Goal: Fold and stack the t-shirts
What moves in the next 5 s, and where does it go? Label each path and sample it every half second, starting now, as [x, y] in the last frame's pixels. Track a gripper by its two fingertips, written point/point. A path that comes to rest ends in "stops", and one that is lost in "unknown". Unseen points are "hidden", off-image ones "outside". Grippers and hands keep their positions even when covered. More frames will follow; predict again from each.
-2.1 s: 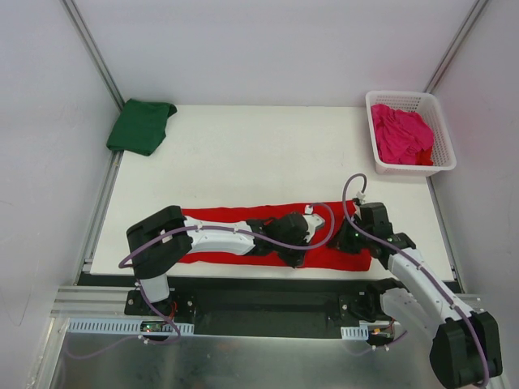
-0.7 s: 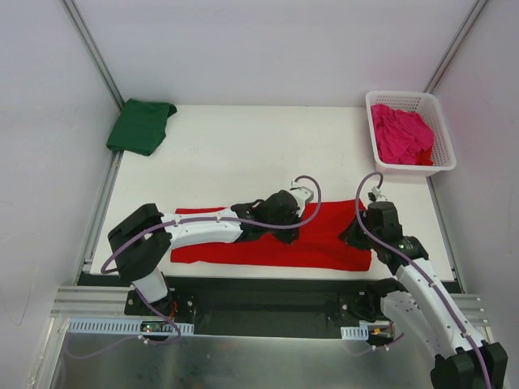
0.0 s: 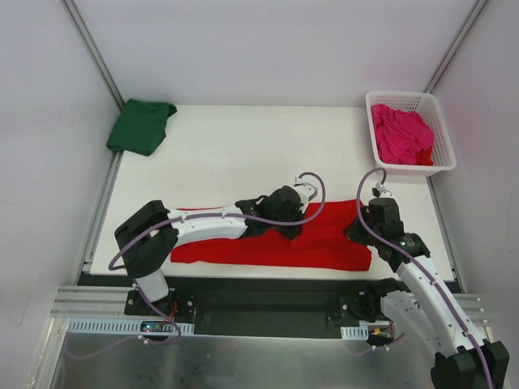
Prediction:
robot's left gripper: [301, 230]/[301, 230] [297, 221]/[297, 221] [299, 221]/[300, 221] [298, 217]/[299, 217] [285, 211]/[305, 226] [276, 202]/[299, 218] [267, 243]/[285, 253] [283, 241]/[296, 247] [293, 254]/[303, 260] [290, 251]/[301, 257] [291, 245]/[301, 250]
robot's right gripper: [346, 230]/[346, 230] [346, 230]/[346, 230] [346, 225]/[346, 225] [344, 219]/[344, 219] [342, 215]/[359, 221] [345, 213]/[363, 219] [341, 231]/[358, 236] [338, 229]/[355, 235] stops

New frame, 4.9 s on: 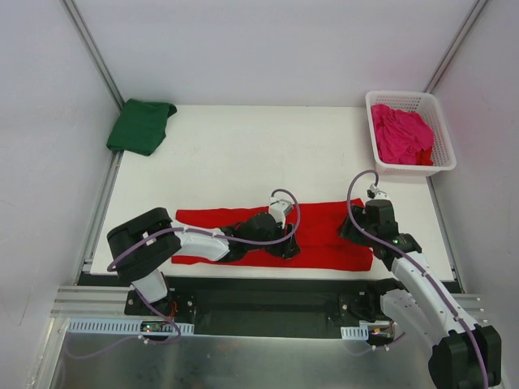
robot's left gripper: [290, 245]/[300, 250] [294, 244]/[304, 249] [295, 244]/[305, 248] [296, 244]/[304, 248] [298, 245]/[302, 247] [299, 246]/[299, 246] [296, 243]/[296, 243] [294, 245]/[294, 245] [298, 247]/[298, 247] [294, 251]/[295, 252] [292, 261]/[292, 261]
robot's right gripper: [338, 229]/[351, 233] [337, 230]/[349, 234] [336, 238]/[347, 241] [336, 239]/[346, 242] [338, 240]/[342, 242] [340, 241]/[340, 241] [346, 238]/[346, 238] [350, 236]/[350, 236] [357, 236]/[357, 236] [355, 243]/[355, 243] [352, 254]/[352, 254]

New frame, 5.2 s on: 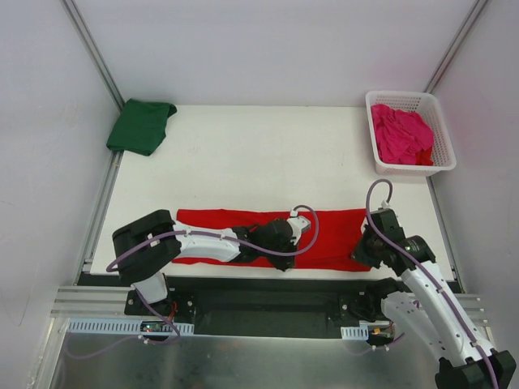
robot's left gripper: [294, 265]/[294, 265] [294, 267]/[295, 268] [286, 260]/[304, 278] [282, 256]/[301, 274] [269, 254]/[289, 271] [259, 252]/[280, 268] [253, 249]/[275, 264] [251, 250]/[272, 265] [248, 240]/[270, 256] [227, 240]/[251, 252] [217, 230]/[243, 238]
robot's right gripper: [352, 257]/[352, 257] [349, 260]/[360, 265] [348, 253]/[366, 263] [344, 250]/[353, 254] [345, 245]/[352, 249] [343, 243]/[343, 243] [341, 241]/[341, 241] [341, 238]/[341, 238] [344, 224]/[344, 224] [320, 225]/[320, 225] [311, 232]/[311, 232]

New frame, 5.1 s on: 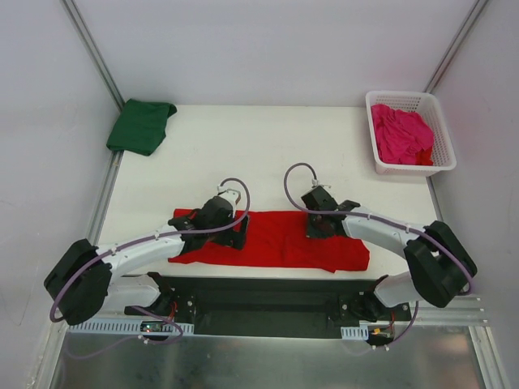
red t-shirt: [272, 239] [264, 233] [272, 222] [278, 220] stops
robot's left gripper: [220, 231]/[245, 240] [222, 229]/[246, 237] [235, 217]/[258, 226] [237, 216]/[260, 226] [220, 209]/[245, 217] [200, 232]/[226, 231] [186, 231]/[207, 223] [184, 234]/[203, 226] [184, 237]/[199, 229] [180, 238]/[193, 231] [181, 233]/[192, 227]
robot's right gripper: [310, 235]/[310, 235] [302, 226]/[302, 226] [311, 216]/[311, 216] [318, 212]/[318, 212] stops

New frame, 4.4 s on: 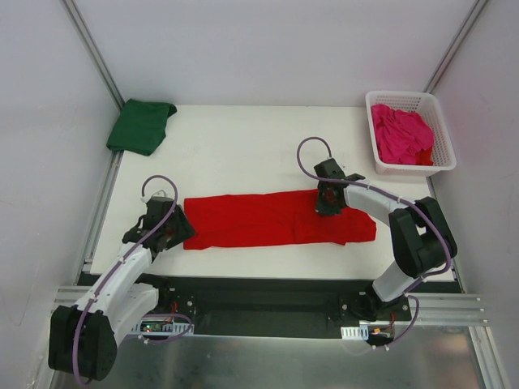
robot's left gripper: [181, 238]/[193, 231] [180, 235]/[192, 228] [183, 228]/[190, 224] [186, 226]/[187, 226] [186, 227]/[186, 227] [184, 230]/[184, 230] [181, 240]/[182, 240] [177, 242]/[178, 242] stops
robot's right gripper: [322, 213]/[322, 213] [322, 213]/[322, 213] [322, 213]/[322, 213] [322, 214]/[322, 214] [321, 214]/[321, 214] [320, 213]/[320, 213] [319, 212]/[319, 212] [315, 209]/[315, 209] [313, 206]/[313, 206] [314, 198]/[314, 198] [315, 194]/[315, 194]

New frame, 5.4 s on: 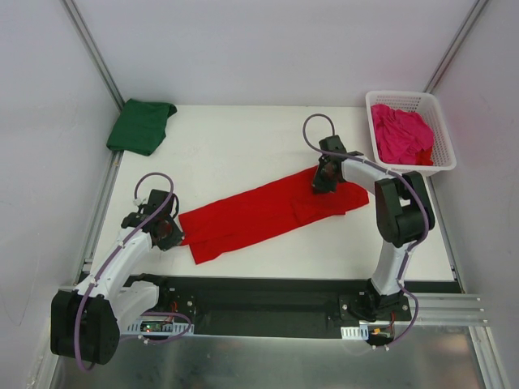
robot's left gripper: [177, 243]/[177, 242] [178, 241]/[179, 240] [183, 228]/[185, 227] [212, 200]/[212, 200] [263, 193]/[263, 193] [267, 199]/[267, 199] [261, 198]/[261, 198] [246, 212]/[246, 212] [237, 222]/[238, 222] [241, 233]/[241, 233] [261, 244]/[261, 244]
robot's right gripper: [316, 191]/[316, 191] [317, 190]/[317, 190] [321, 178]/[327, 180] [314, 201]/[314, 201] [314, 211]/[314, 211] [312, 204]/[312, 204] [316, 195]/[316, 195] [313, 201]/[313, 201] [308, 197]/[308, 197] [303, 192]/[303, 192] [296, 185]/[296, 185]

